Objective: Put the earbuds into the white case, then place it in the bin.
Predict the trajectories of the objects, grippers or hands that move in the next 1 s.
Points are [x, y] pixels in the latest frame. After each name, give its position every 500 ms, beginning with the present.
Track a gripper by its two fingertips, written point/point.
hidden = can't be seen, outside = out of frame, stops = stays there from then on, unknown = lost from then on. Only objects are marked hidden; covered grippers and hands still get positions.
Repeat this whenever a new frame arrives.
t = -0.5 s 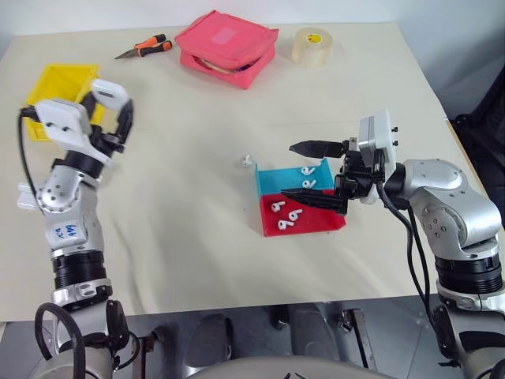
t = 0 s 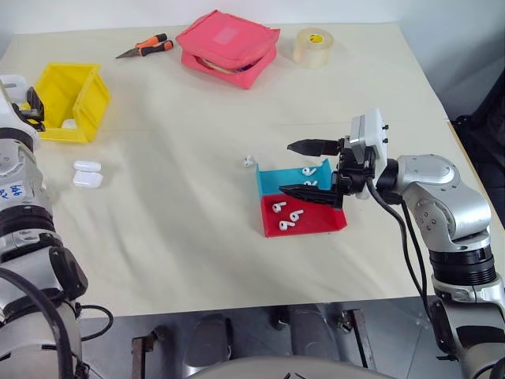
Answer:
white earbud case: [9, 88] [41, 101] [73, 114]
left gripper: [0, 87]/[30, 88] [32, 114]/[66, 126] [63, 141]/[102, 164]
right gripper: [286, 147]/[279, 188] [290, 151]/[285, 193] [294, 155]/[291, 197]

